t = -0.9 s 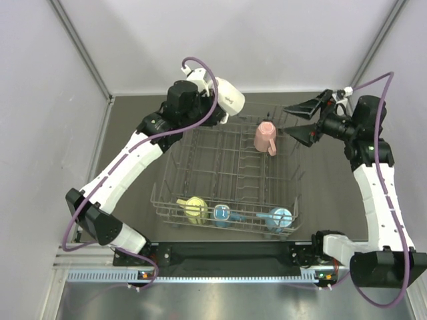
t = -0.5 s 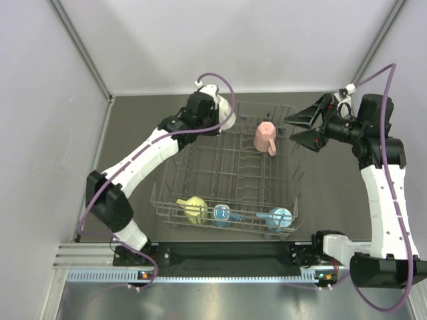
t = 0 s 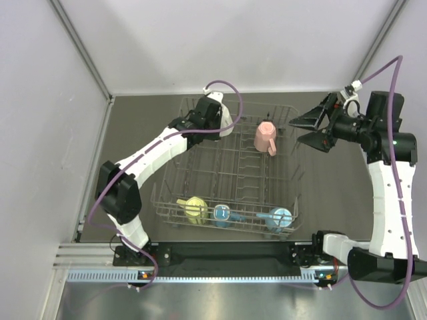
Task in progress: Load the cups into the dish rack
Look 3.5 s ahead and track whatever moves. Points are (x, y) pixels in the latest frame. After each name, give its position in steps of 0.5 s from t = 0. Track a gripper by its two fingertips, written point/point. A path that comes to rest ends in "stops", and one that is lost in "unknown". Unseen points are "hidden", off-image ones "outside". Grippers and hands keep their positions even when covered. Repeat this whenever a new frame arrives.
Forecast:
white mug: (218, 122) (217, 127) (217, 132) (217, 136) stops
robot's left gripper: (215, 132)/(218, 133) (212, 137)/(215, 137) (211, 143)/(214, 144) (212, 145)/(215, 145) (204, 145)/(215, 146) (202, 133)/(217, 134) (199, 118)/(217, 116) (200, 126)/(213, 120)
robot's right gripper: (290, 123)/(298, 138) (290, 123)/(298, 138) (290, 123)/(298, 138) (290, 123)/(298, 138) (290, 123)/(299, 138) (291, 123)/(300, 138) (296, 132)/(311, 146) (292, 141)/(314, 151)

